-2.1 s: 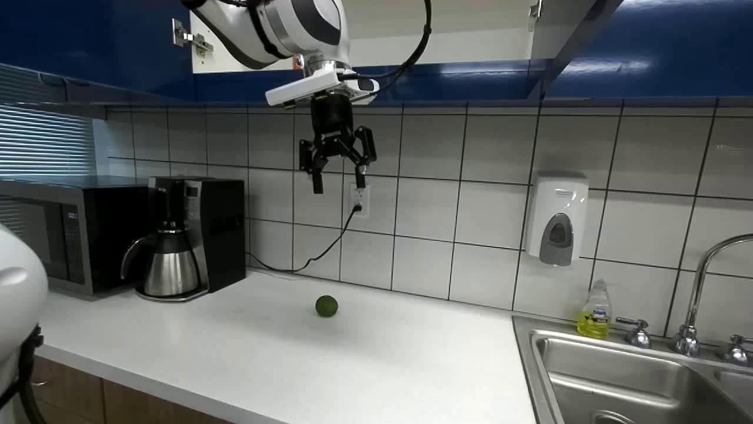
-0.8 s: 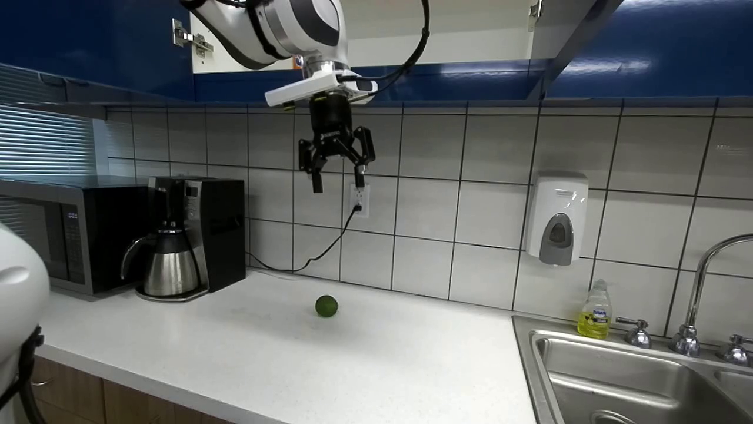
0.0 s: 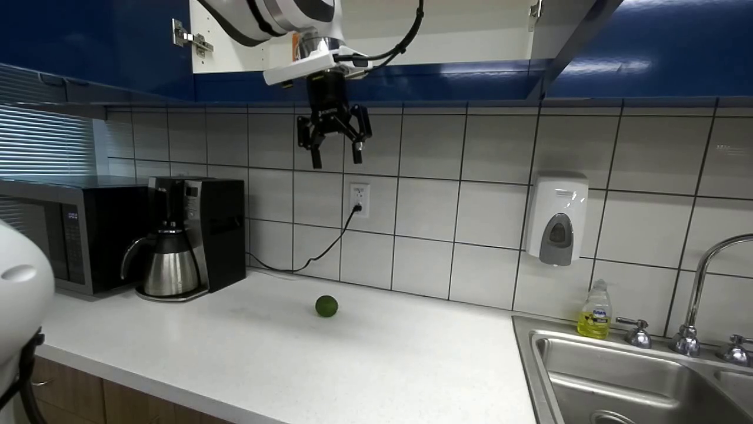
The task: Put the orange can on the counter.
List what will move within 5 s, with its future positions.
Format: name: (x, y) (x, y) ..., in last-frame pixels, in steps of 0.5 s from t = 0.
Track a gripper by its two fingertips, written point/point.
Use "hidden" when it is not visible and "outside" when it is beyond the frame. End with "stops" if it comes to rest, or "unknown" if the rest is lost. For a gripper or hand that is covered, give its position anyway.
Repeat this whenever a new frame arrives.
gripper: (358, 163)/(320, 169) (353, 137)/(315, 144) (337, 105)/(299, 113) (323, 80)/(285, 87) (320, 65)/(283, 72) (320, 54)/(284, 61) (316, 46)/(280, 53) (316, 45)/(281, 51) (316, 48)/(283, 53) (316, 53)/(284, 57) (316, 58)/(285, 61)

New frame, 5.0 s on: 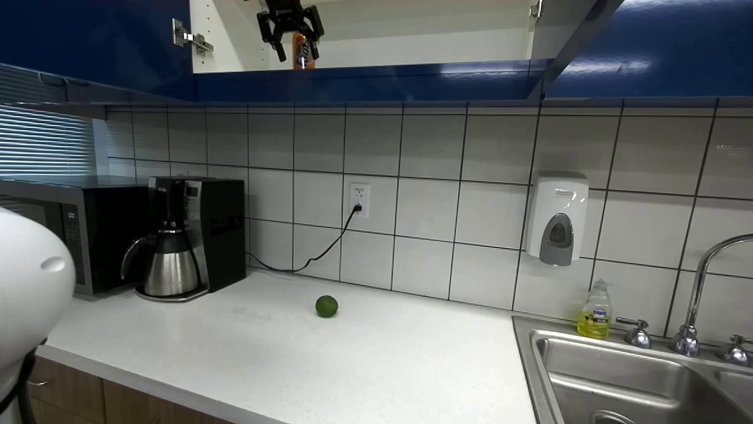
orange soda can: (304, 53) (304, 53) (304, 53) (304, 53) (303, 53) (304, 53) (307, 53) (312, 51) (311, 48) (309, 40) (305, 32)
gripper: (316, 58)/(285, 61) (317, 60)/(288, 63) (319, 61)/(290, 63) (319, 62)/(290, 64) (317, 67)/(295, 69) (316, 69)/(297, 70) (322, 67)/(303, 69) (326, 62)/(307, 66) (326, 57)/(307, 61) (325, 45)/(305, 49) (321, 35)/(300, 39)

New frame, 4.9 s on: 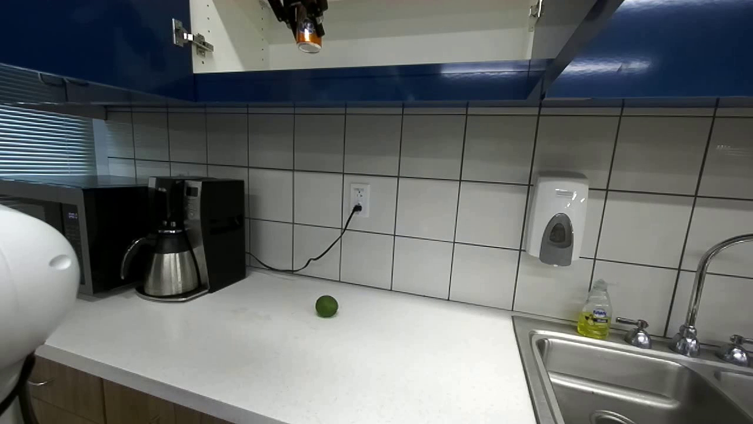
orange soda can: (306, 32) (298, 34) (291, 56) (289, 84) (291, 113) (295, 141) (308, 181) (322, 221) (327, 258) (328, 275) (329, 279)
gripper: (322, 35)/(301, 40) (314, 38)/(293, 43) (308, 56)/(285, 62) (306, 89)/(283, 95) (308, 118)/(285, 123) (311, 145)/(287, 149) (326, 182)/(302, 184) (338, 228)/(316, 229) (342, 268)/(321, 268) (342, 286)/(321, 285) (343, 285)/(321, 285)

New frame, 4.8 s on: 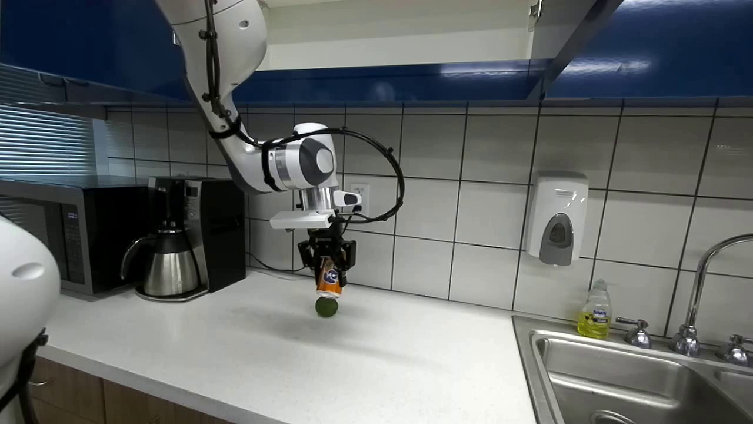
orange soda can: (329, 277) (329, 282) (330, 288) (331, 298) (332, 309) stops
gripper: (343, 285)/(321, 285) (343, 286)/(321, 285) (342, 290)/(321, 289) (342, 308)/(321, 306) (342, 316)/(322, 314) (344, 316)/(325, 314) (343, 318)/(324, 316) (344, 319)/(323, 315) (347, 319)/(319, 315) (338, 319)/(309, 314) (331, 313)/(299, 308)

